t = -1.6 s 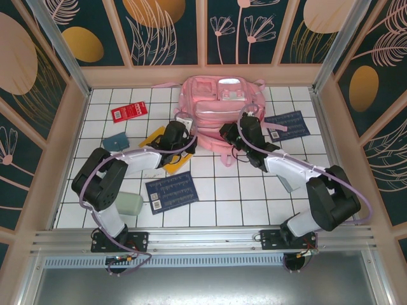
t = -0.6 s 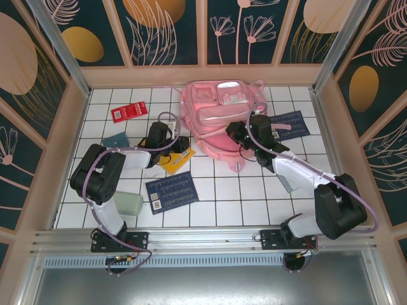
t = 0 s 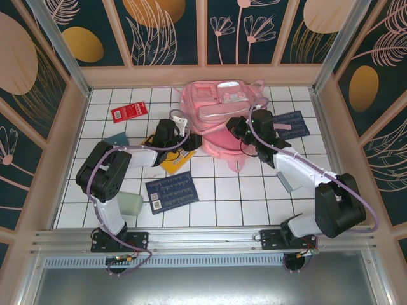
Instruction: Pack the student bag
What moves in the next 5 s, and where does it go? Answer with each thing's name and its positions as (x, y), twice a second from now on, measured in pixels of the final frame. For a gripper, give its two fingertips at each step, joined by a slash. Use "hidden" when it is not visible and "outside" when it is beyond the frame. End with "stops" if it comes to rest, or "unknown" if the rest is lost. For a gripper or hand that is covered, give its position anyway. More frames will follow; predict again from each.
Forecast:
pink backpack: (223, 119) (223, 119) (223, 119) (223, 119) (223, 119) (222, 119) (217, 119) (213, 119) stops
robot's left gripper: (194, 137)/(202, 138) (199, 140)/(206, 143) (203, 142)/(206, 142) (201, 141)/(201, 141) (188, 129)/(188, 129) (184, 119)/(185, 119) (174, 128)/(174, 128) (156, 130)/(171, 125) (142, 156)/(157, 149) (148, 166)/(159, 160) (150, 167)/(161, 161)
robot's right gripper: (228, 122)/(228, 122) (228, 121)/(228, 121) (228, 121)/(228, 121) (228, 121)/(228, 121) (231, 120)/(231, 120) (232, 121)/(232, 121) (228, 121)/(228, 121) (234, 121)/(242, 126) (216, 144)/(225, 145) (193, 188)/(193, 188) (189, 205)/(189, 205)

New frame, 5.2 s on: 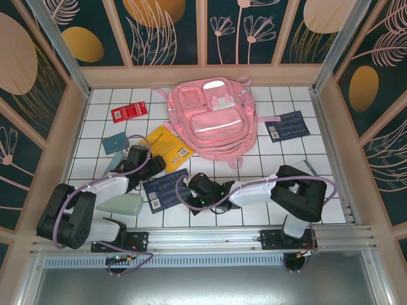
navy blue book: (169, 191) (171, 180) (176, 180) (176, 178) (177, 175) (178, 175) (179, 175) (188, 167) (199, 156) (210, 146) (239, 147)
yellow book: (166, 149) (155, 138) stops
robot's left gripper: (151, 168)/(161, 162) (154, 170)/(165, 165) (161, 174)/(172, 168) (157, 180)/(168, 175) (161, 180)/(170, 175) (163, 182)/(169, 179) (164, 181)/(167, 180) (164, 181)/(167, 180) (165, 181)/(169, 179) (167, 162)/(178, 158) (206, 142)/(217, 144)
robot's right gripper: (189, 202)/(189, 202) (195, 172)/(195, 172) (191, 158)/(191, 158) (194, 176)/(200, 176) (184, 162)/(190, 162) (191, 167)/(198, 168) (187, 169)/(194, 169) (182, 165)/(187, 167) (183, 170)/(185, 170) (204, 152)/(205, 152) (264, 144)/(265, 145)

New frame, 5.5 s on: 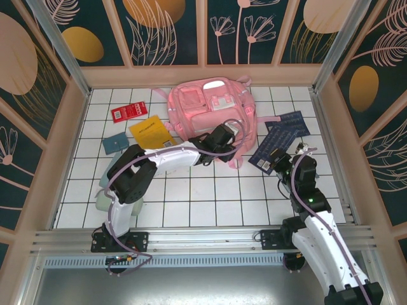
pink backpack: (212, 119) (213, 119) (213, 119) (213, 120) (213, 121) (214, 121) (215, 123) (217, 124) stops
navy blue book: (273, 150) (267, 150) (261, 151) (256, 152) (253, 152) (245, 150) (237, 129) (231, 117) hidden hidden hidden
robot's left gripper: (221, 143)/(231, 150) (225, 141)/(226, 142) (227, 125)/(228, 125) (229, 139)/(230, 140) (229, 142)/(229, 142) (227, 111)/(227, 111) (228, 105)/(228, 106) (232, 102)/(232, 102) (233, 101)/(233, 101) (231, 104)/(232, 104) (224, 114)/(233, 116)
robot's right gripper: (276, 151)/(277, 152) (266, 155)/(267, 156) (260, 152)/(261, 153) (260, 154)/(261, 154) (259, 155)/(260, 156) (252, 152)/(253, 152) (238, 125)/(239, 126) (229, 111)/(229, 112) (219, 105)/(222, 114) (227, 119)/(233, 129) (246, 142)/(254, 150)

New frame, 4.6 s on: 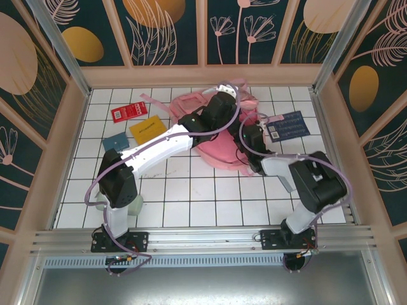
robot's left gripper: (231, 106)/(232, 106) (217, 116)/(231, 119) (159, 120)/(177, 115) (140, 153)/(145, 149) (139, 156)/(143, 152) (141, 156)/(144, 153) (141, 155)/(144, 152) (142, 153)/(143, 152) (138, 153)/(140, 151) stops
robot's right gripper: (232, 124)/(238, 133) (247, 141)/(255, 149) (220, 137)/(231, 139) (178, 132)/(188, 131) (161, 133)/(169, 132) (161, 135)/(169, 133) (164, 136)/(174, 134) (160, 135)/(169, 135) (160, 135)/(166, 136) (154, 131)/(161, 130) (161, 141)/(168, 140)

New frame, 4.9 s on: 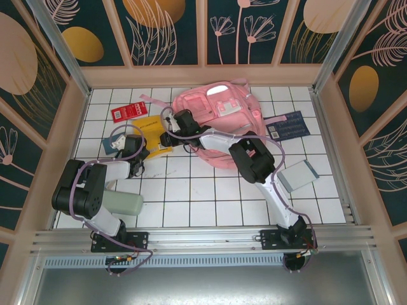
yellow book: (151, 136) (152, 136) (153, 136) (151, 136) (149, 133) (151, 133) (157, 128) (190, 118) (247, 114) (269, 125) (286, 134)
robot's left gripper: (138, 153)/(140, 151) (138, 153)/(139, 151) (140, 153)/(142, 151) (137, 153)/(138, 152) (139, 152)/(140, 151) (142, 152)/(144, 151) (141, 156)/(147, 150) (146, 140)/(157, 133) (194, 133)/(206, 133) (228, 143)/(239, 149) (235, 150)/(241, 155)
robot's right gripper: (161, 141)/(168, 139) (162, 140)/(169, 139) (164, 143)/(173, 143) (161, 143)/(168, 144) (156, 142)/(161, 144) (153, 144)/(159, 146) (164, 147)/(165, 148) (184, 131)/(186, 131) (249, 132)/(251, 133) (275, 150)/(277, 152) (275, 151)/(277, 152)

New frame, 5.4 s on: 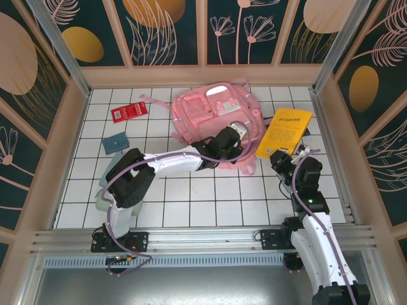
pink backpack: (219, 125) (219, 126) (220, 129) (222, 128) (223, 127) (221, 127) (218, 128) (209, 131) (203, 131) stops
yellow book: (284, 135) (263, 137) (246, 128) (241, 123) (238, 120) (233, 116) (229, 115) (222, 115) (215, 114) hidden hidden
robot's left gripper: (236, 145)/(236, 145) (234, 116)/(234, 116) (237, 106)/(238, 107) (239, 108)/(240, 109) (238, 108)/(239, 108) (236, 106)/(237, 106) (230, 106)/(231, 106) (208, 111)/(209, 111) (194, 114)/(194, 114) (192, 128)/(199, 128) (181, 138)/(203, 139)
robot's right gripper: (274, 151)/(275, 153) (256, 152)/(257, 154) (240, 141)/(241, 142) (229, 122)/(230, 124) (224, 125)/(231, 133) (220, 124)/(226, 128) (214, 122)/(221, 126) (222, 130)/(230, 133) (248, 135)/(258, 140) (283, 125)/(294, 137) (296, 103)/(308, 119)

